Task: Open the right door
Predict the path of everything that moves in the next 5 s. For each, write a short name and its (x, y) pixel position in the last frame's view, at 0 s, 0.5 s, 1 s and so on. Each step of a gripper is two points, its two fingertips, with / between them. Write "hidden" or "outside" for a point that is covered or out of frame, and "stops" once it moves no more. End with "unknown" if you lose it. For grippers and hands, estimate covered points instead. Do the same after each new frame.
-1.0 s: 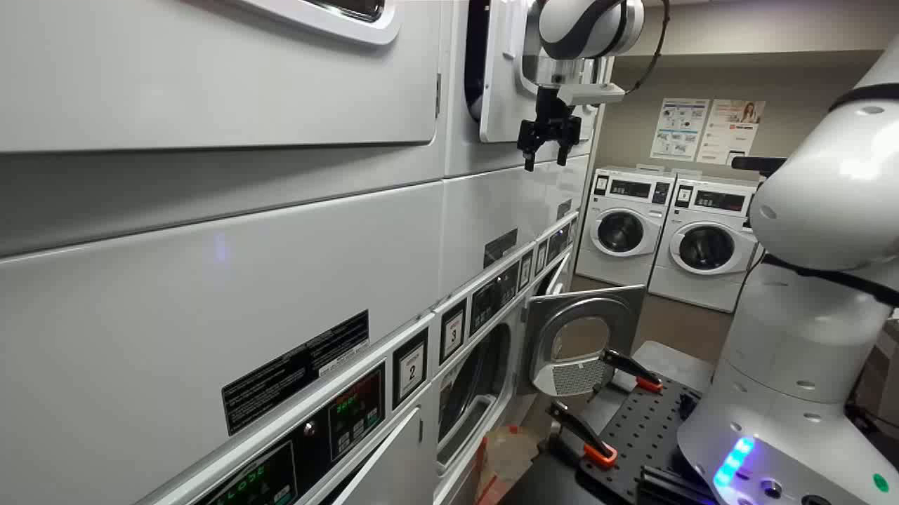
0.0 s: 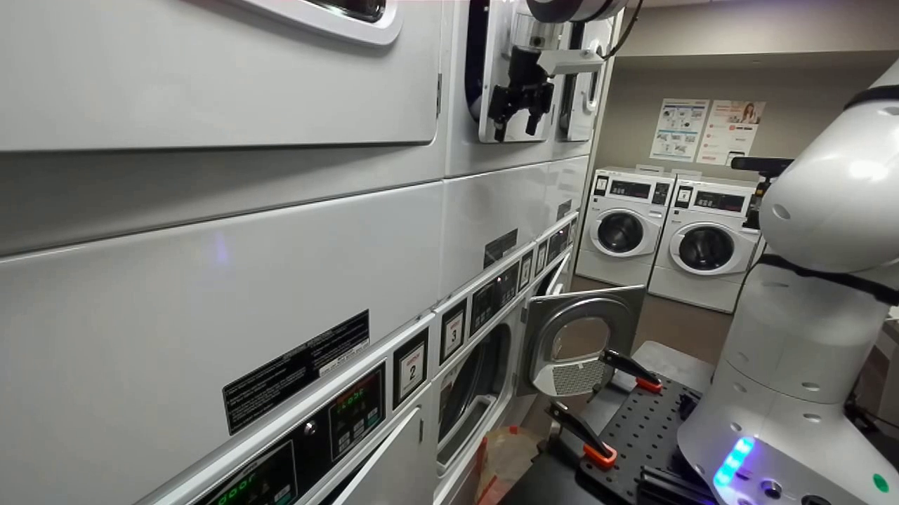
white dryer door with window: (520, 62) (519, 62) (517, 62) (521, 62) (530, 62) (539, 63) (562, 64) (600, 66) (628, 67) (643, 67) (645, 67)
gripper: (529, 134)/(501, 141) (512, 93)/(482, 101) (496, 61)/(463, 71) (496, 38)/(461, 55) (523, 12)/(485, 37) outside/(521, 29) outside/(572, 17) outside/(627, 4) outside outside outside

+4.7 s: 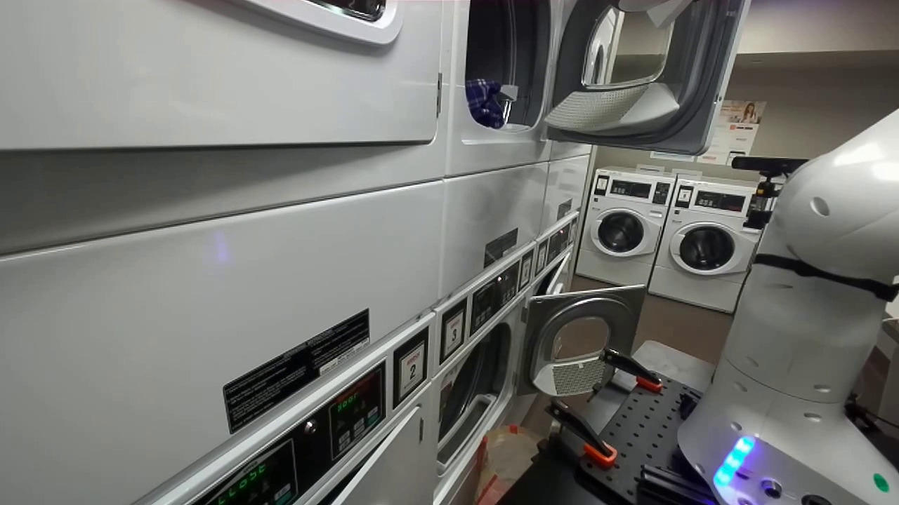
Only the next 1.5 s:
gripper: outside outside outside/(599, 20) (563, 27)/(521, 47)

